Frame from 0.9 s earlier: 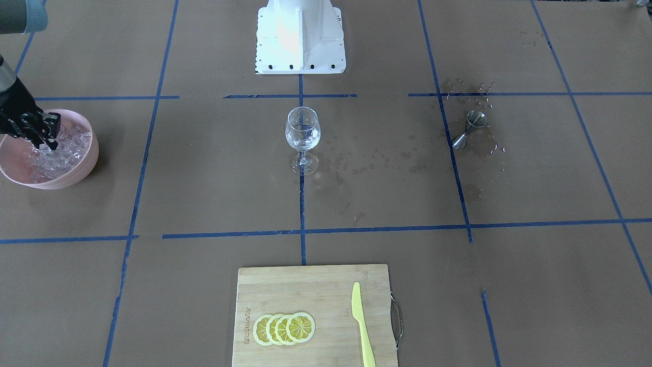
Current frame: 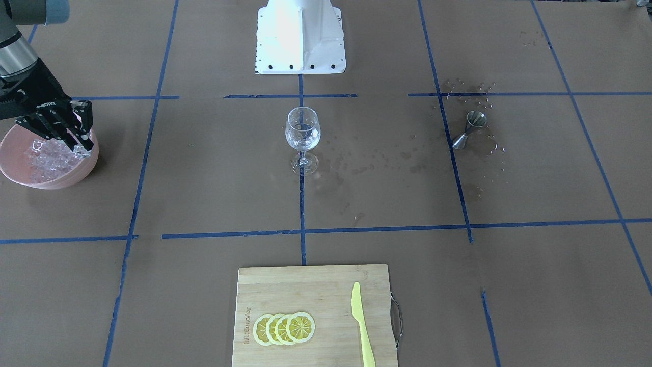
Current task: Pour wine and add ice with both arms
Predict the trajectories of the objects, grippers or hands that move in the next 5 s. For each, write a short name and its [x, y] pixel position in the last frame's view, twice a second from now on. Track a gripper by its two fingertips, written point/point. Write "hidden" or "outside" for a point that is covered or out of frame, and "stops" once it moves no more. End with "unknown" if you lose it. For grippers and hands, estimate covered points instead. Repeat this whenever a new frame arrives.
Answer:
clear ice cube: [83, 152] [161, 136] [239, 119] [281, 113] [294, 114] [300, 122] [302, 135] stops
robot's right gripper: [100, 149]/[90, 151] [172, 155]/[161, 156] [262, 121]/[251, 122] [297, 112]/[286, 112] [308, 115]/[297, 115] [321, 111]/[287, 110] [298, 118]/[255, 118] [161, 155]/[111, 159] outside outside outside

